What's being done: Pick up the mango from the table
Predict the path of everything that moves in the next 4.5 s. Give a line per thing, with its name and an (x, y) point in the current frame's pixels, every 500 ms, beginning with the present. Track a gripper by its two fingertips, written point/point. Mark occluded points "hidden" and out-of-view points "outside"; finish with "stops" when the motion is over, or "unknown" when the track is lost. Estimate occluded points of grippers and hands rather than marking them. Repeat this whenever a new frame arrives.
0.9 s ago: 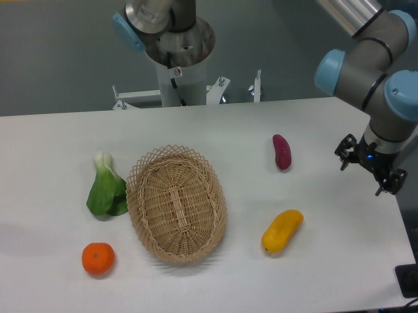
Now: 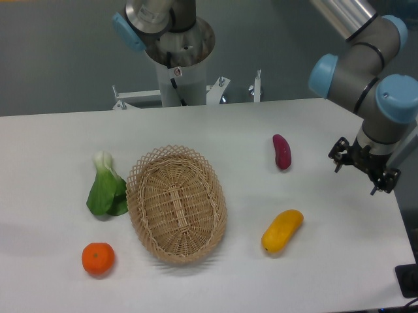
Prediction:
yellow mango: (282, 231) (282, 231) (282, 231) (284, 230) (288, 228) (291, 226) (314, 222) (345, 218) (357, 213) (368, 209)
gripper: (372, 190)/(339, 170) (341, 206)/(308, 186) (315, 218)/(284, 199) (302, 224)/(272, 205) (292, 228)/(273, 216) (295, 223)/(284, 218) (325, 213)/(313, 206) (357, 212)/(344, 204) (377, 206)/(362, 197) (380, 202)/(366, 194)

